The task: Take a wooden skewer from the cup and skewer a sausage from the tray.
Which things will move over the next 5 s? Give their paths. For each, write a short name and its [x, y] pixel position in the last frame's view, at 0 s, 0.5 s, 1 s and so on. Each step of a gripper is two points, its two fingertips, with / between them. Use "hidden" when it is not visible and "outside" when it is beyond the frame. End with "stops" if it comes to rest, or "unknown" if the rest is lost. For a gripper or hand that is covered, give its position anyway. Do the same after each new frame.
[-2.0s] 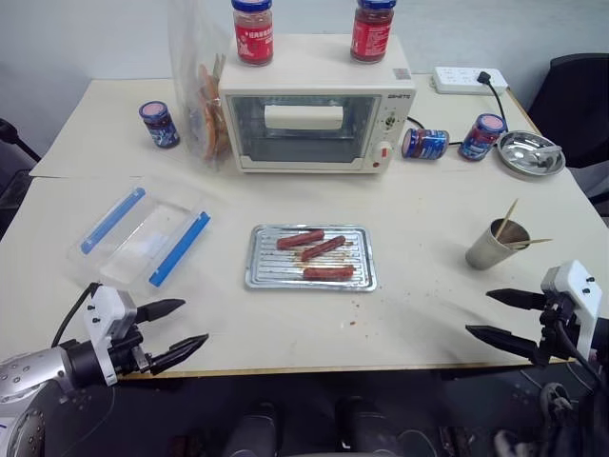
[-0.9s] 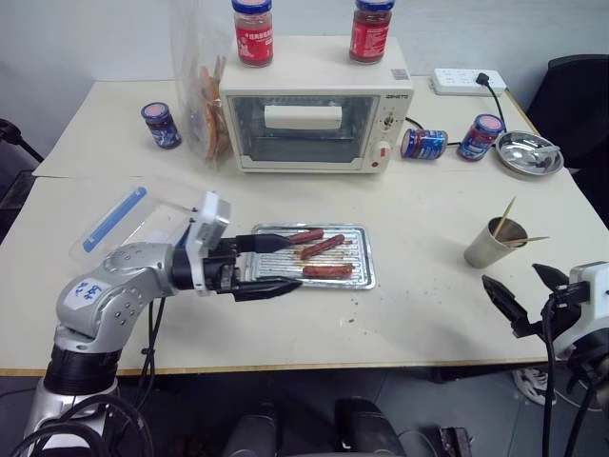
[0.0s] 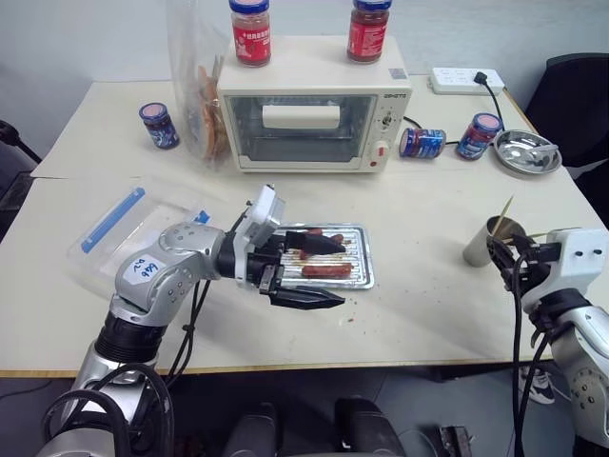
wooden skewer: [499, 224] [501, 234] [534, 202] [448, 175] [370, 198] [344, 199] [341, 197] [319, 201] [264, 222] [243, 249] [245, 247]
left gripper: [346, 249]/[345, 300] [347, 246]/[347, 296] [344, 239]/[345, 291] [327, 214]/[334, 261] [328, 178]/[347, 224] [340, 186]/[350, 208] [345, 187]/[353, 203] [323, 198]/[328, 204] [264, 221]/[269, 228] [233, 250]/[237, 257] [233, 248]/[237, 255]
right gripper: [512, 234]/[488, 237] [509, 228]/[502, 232] [546, 182]/[541, 187] [481, 145]/[478, 151] [402, 163]/[399, 168] [378, 162]/[375, 167] [374, 163]/[371, 168] [372, 171]/[367, 178] [366, 203]/[356, 215] [324, 238]/[321, 268] [324, 261]/[322, 273]

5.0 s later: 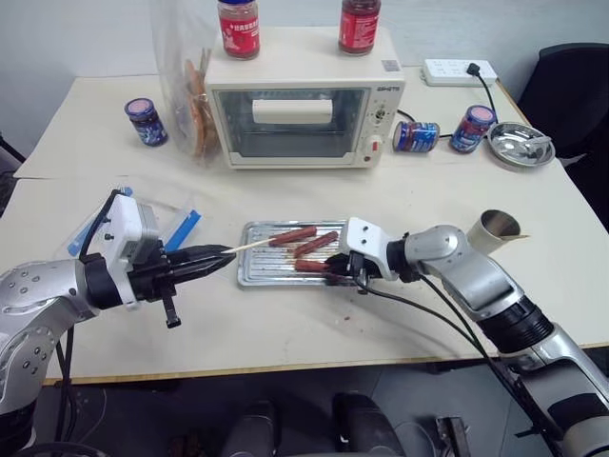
wooden skewer: [245, 247] [246, 242] [249, 241] [265, 251] [284, 264] [293, 270] [299, 272] [297, 272] [298, 271] [293, 268] [297, 272]
red sausage: [320, 267] [322, 268] [321, 268] [335, 269] [352, 271] [356, 271] [352, 273] stops
left gripper: [233, 248]/[237, 255] [236, 243]/[240, 249] [240, 242]/[244, 248] [251, 251]/[254, 257] [265, 261]/[267, 269] [274, 266]/[276, 273] [281, 267]/[282, 275] [279, 267]/[280, 274] [280, 266]/[281, 274] [274, 262]/[276, 270] [279, 267]/[280, 274]
right gripper: [324, 261]/[322, 273] [328, 257]/[324, 277] [323, 262]/[320, 275] [340, 263]/[338, 278] [362, 265]/[361, 281] [368, 265]/[366, 280] [363, 266]/[361, 281] stops

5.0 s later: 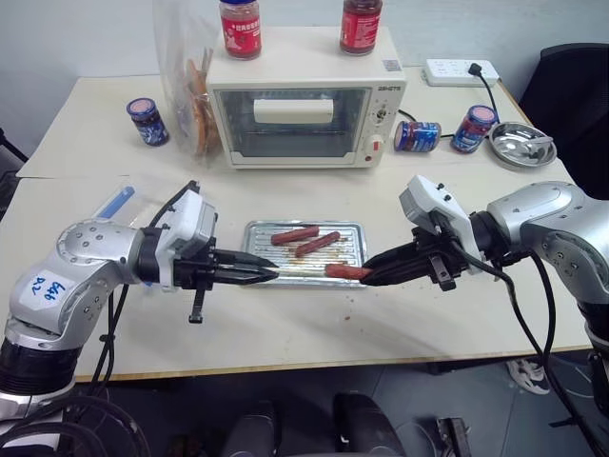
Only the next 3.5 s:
wooden skewer: [297, 272] [304, 270] [313, 269] [310, 267] [274, 256] [220, 252] [166, 249] [145, 248]
red sausage: [350, 272] [344, 272] [337, 270] [334, 266] [297, 249] [240, 240] [184, 230] [161, 227]
left gripper: [279, 267]/[280, 274] [285, 263]/[285, 271] [296, 262]/[297, 270] [291, 262]/[292, 270] [247, 253]/[252, 260] [186, 247]/[197, 252] [125, 240]/[142, 244] [88, 244]/[108, 247]
right gripper: [362, 266]/[359, 282] [357, 267]/[354, 283] [350, 264]/[347, 280] [342, 250]/[341, 281] [339, 222]/[337, 261] [332, 208]/[328, 249] [325, 194]/[319, 237] [324, 191]/[317, 234]

